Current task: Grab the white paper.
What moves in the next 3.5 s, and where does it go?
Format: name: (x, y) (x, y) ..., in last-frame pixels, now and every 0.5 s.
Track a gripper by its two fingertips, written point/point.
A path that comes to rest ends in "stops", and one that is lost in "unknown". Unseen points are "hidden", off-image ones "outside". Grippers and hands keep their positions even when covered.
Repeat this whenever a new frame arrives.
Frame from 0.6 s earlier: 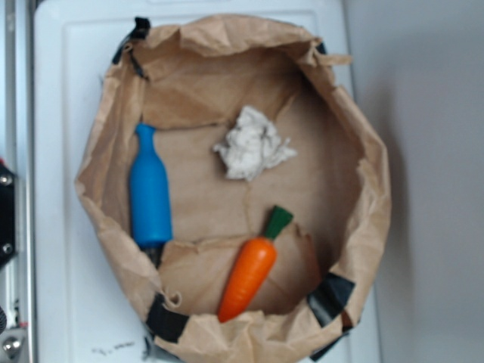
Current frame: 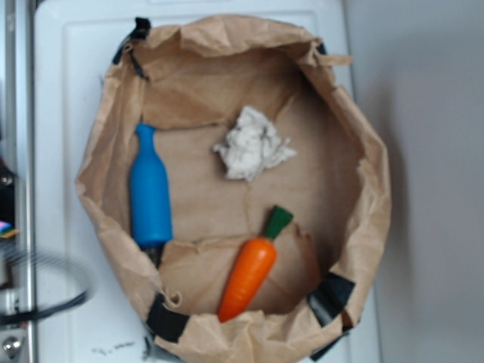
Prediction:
crumpled white paper: (252, 144) (252, 144) (252, 144) (252, 144) (252, 144) (254, 142) (247, 137) (240, 132)
black robot gripper: outside outside (214, 163)/(253, 160) (189, 177)/(228, 170) (228, 175)/(269, 163) (257, 159)/(293, 140) (252, 150)/(284, 132) (246, 146)/(276, 131)

